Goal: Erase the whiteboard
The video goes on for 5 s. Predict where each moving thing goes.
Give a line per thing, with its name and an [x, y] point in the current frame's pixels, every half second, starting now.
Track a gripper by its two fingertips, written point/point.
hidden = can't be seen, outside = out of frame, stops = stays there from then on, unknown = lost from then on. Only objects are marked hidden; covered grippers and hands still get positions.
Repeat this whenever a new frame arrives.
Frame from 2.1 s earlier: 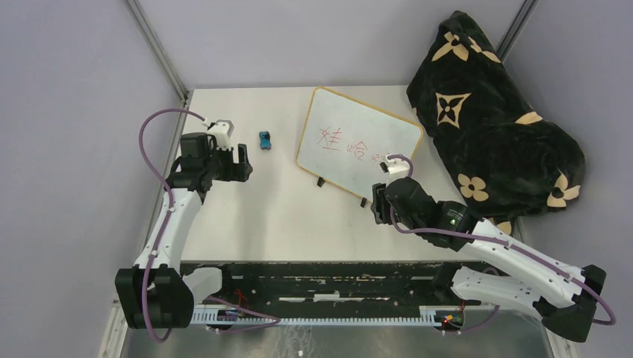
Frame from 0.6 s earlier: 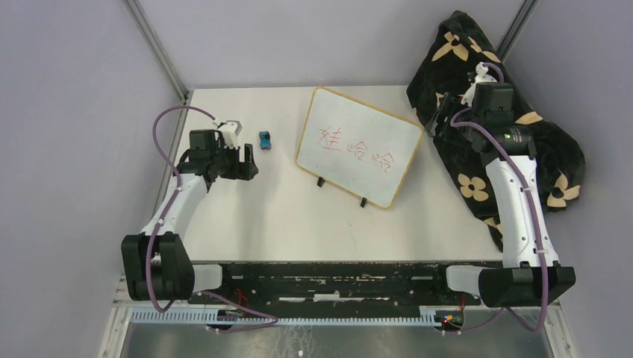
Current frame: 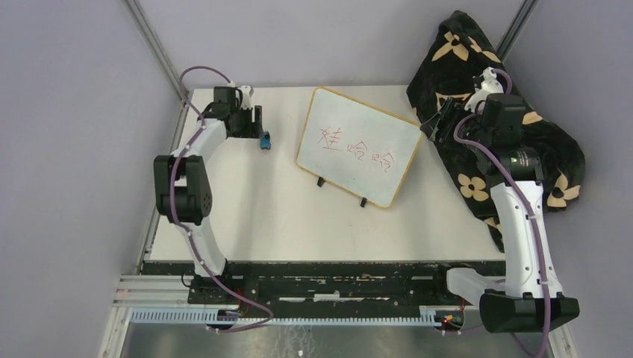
blue eraser: [265, 140] [265, 140] [265, 140] [265, 140] [268, 142] [271, 143] [274, 144] [288, 141] [295, 141] [304, 141] [315, 139]
robot's left gripper: [245, 133]/[263, 134] [255, 135]/[274, 135] [255, 140]/[273, 139] [258, 142]/[272, 141] [262, 141]/[267, 141] [260, 150]/[265, 151] [271, 146]/[276, 148] [285, 144]/[290, 145] [292, 141]/[297, 143] [301, 141]/[305, 143] [313, 141]/[317, 143]
robot's right gripper: [423, 125]/[441, 129] [425, 131]/[443, 135] [424, 134]/[442, 138] [423, 135]/[441, 139] [423, 135]/[441, 139] [417, 142]/[435, 145] [413, 136]/[430, 139] [416, 124]/[432, 127] [422, 117]/[432, 121] [416, 121]/[423, 124] [409, 128]/[415, 131]

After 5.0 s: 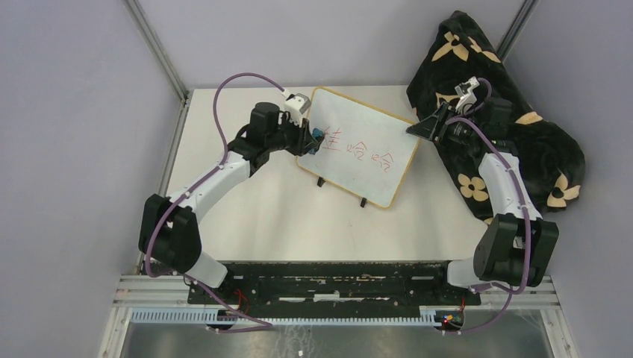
blue eraser: [315, 139] [322, 137] [325, 134] [327, 132] [326, 130] [325, 128] [324, 127] [325, 129] [328, 130] [331, 128] [334, 123]
yellow-framed whiteboard: [357, 146] [357, 146] [355, 145] [354, 144] [353, 146] [353, 147] [355, 147] [361, 144] [366, 142] [373, 136] [375, 136]
robot's left gripper: [313, 141]/[318, 143] [321, 137]/[325, 139] [325, 132]/[329, 134] [325, 133]/[329, 135] [326, 134]/[330, 136] [326, 135]/[330, 137] [322, 128]/[326, 130] [322, 131]/[326, 133] [325, 133]/[329, 135] [328, 131]/[332, 133] [332, 124]/[336, 127]
robot's right gripper: [409, 129]/[415, 131] [408, 134]/[412, 135] [408, 136]/[408, 136] [408, 138]/[408, 138] [407, 151]/[407, 151] [408, 147]/[408, 147] [408, 147]/[408, 147] [417, 139]/[417, 139] [422, 137]/[422, 137] [427, 128]/[427, 128] [428, 132]/[428, 132]

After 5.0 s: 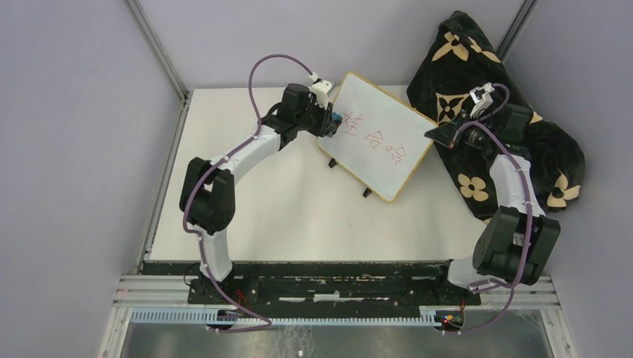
blue eraser: [334, 123] [339, 117] [348, 118] [353, 124] [357, 129] [348, 119] [347, 112] [358, 113] [356, 109] [347, 103] [339, 100]
robot's left gripper: [332, 125]/[336, 127] [337, 119]/[341, 121] [345, 120]/[349, 123] [357, 125]/[360, 127] [354, 130]/[357, 133] [341, 116]/[345, 118] [345, 115]/[349, 118] [358, 116]/[362, 119] [352, 109]/[356, 112] [349, 106]/[352, 109] [335, 99]/[339, 102]

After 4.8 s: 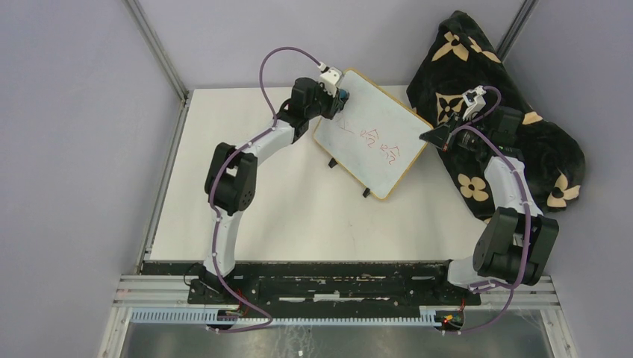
blue eraser: [340, 99] [340, 107] [349, 127] [337, 113] [324, 109] [338, 121] [351, 129] [335, 112] [337, 119] stops
robot's left gripper: [337, 100]/[341, 102] [336, 111]/[340, 114] [351, 131]/[354, 134] [336, 113]/[339, 116] [325, 112]/[329, 114] [332, 123]/[336, 125] [350, 132]/[353, 135] [333, 112]/[337, 114] [334, 120]/[338, 122] [342, 127]/[345, 129] [326, 110]/[330, 112]

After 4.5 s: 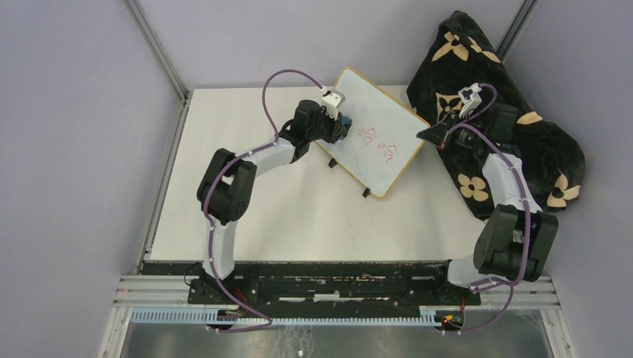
blue eraser: [343, 126] [339, 124] [336, 122] [342, 125] [328, 116] [335, 119] [371, 138] [373, 134] [347, 115] [383, 149] [361, 136]
robot's left gripper: [342, 127]/[346, 130] [326, 110]/[330, 112] [336, 125]/[339, 127] [349, 133]/[353, 135] [328, 119]/[332, 121] [331, 120]/[335, 121] [381, 147]/[384, 150] [366, 129]/[369, 132] [346, 117]/[349, 119] [380, 151]/[384, 155] [358, 137]/[361, 139]

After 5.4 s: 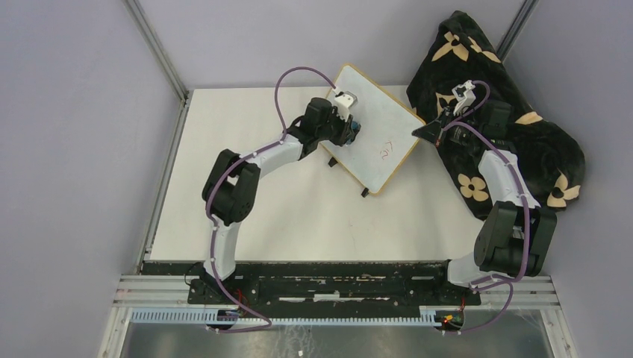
blue eraser: [352, 131] [383, 150] [390, 162] [371, 138] [387, 146] [399, 154] [388, 147] [361, 128] [338, 128] [297, 137] [253, 161]
robot's left gripper: [351, 133]/[354, 135] [378, 151]/[381, 154] [385, 161]/[388, 165] [360, 132]/[363, 135] [374, 137]/[377, 140] [402, 162]/[406, 166] [380, 145]/[383, 148] [358, 129]/[362, 132] [334, 126]/[338, 129] [295, 132]/[300, 135] [245, 162]/[252, 163]

